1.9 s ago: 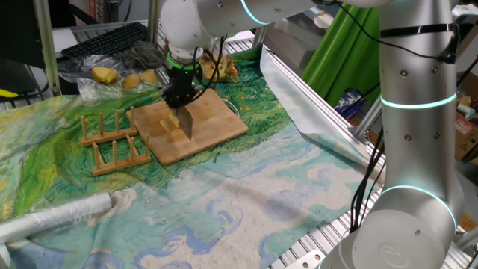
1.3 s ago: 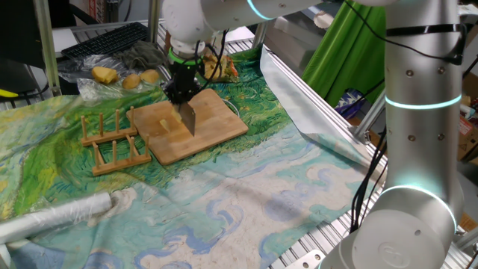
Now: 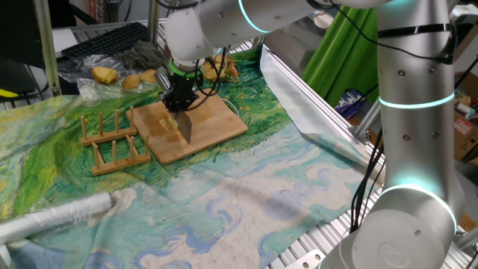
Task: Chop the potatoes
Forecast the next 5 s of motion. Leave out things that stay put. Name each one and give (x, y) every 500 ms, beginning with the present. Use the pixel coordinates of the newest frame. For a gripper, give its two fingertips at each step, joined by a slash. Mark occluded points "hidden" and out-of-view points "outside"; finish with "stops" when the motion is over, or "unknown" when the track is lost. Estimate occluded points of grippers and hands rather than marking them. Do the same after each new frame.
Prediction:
steel cleaver: (178, 117) (177, 114) (180, 111) (182, 113) (179, 115) (177, 114) (182, 112) (184, 110) (185, 109) (186, 108) (181, 120)
peeled potato: (177, 121) (176, 120) (179, 116) (180, 118) (179, 120) (177, 121) (181, 117) (182, 115) (184, 113) (184, 113) (180, 122)
gripper: (173, 117)/(173, 117) (174, 115)/(174, 115) (177, 113)/(177, 113) (177, 113)/(178, 113) (174, 118)/(175, 118) (174, 117)/(174, 117) (179, 110)/(179, 110) (178, 111)/(178, 111) (179, 110)/(179, 110) (181, 109)/(181, 109) (176, 118)/(177, 117)

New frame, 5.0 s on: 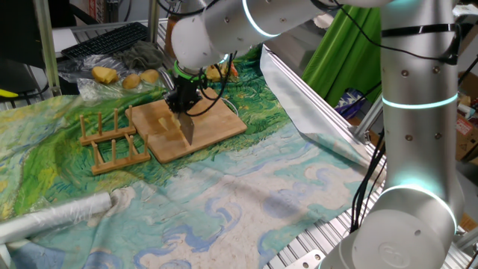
steel cleaver: (181, 120) (181, 117) (182, 113) (187, 111) (186, 111) (183, 117) (181, 120) (180, 118) (179, 117) stops
gripper: (176, 118)/(177, 117) (176, 116)/(176, 116) (178, 113)/(179, 113) (181, 110)/(182, 110) (182, 109)/(183, 109) (179, 114)/(179, 114) stops

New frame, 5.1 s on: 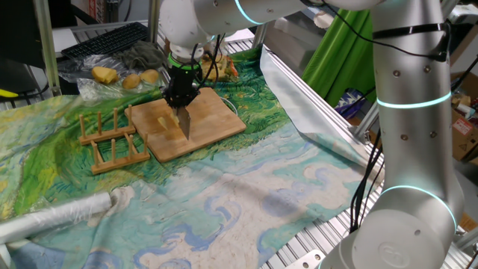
gripper: (176, 113)/(177, 113) (180, 111)/(180, 111) (180, 110)/(181, 110) (179, 107)/(180, 107) (179, 109)/(179, 109) (173, 117)/(174, 117) (172, 116)/(173, 116) (171, 118)/(171, 118) stops

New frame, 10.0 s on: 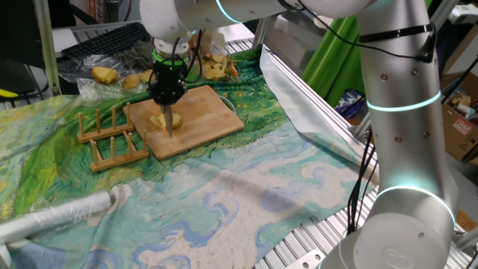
steel cleaver: (167, 111) (176, 107) (185, 105) (193, 112) (193, 112) (192, 112) (189, 111) (185, 110) (183, 110) stops
gripper: (164, 111)/(164, 111) (172, 107)/(173, 107) (185, 107)/(185, 107) (188, 112)/(188, 112) (188, 113)/(188, 113) (186, 111)/(187, 111) (183, 111)/(184, 111) (181, 111)/(182, 111) (179, 110)/(179, 110) stops

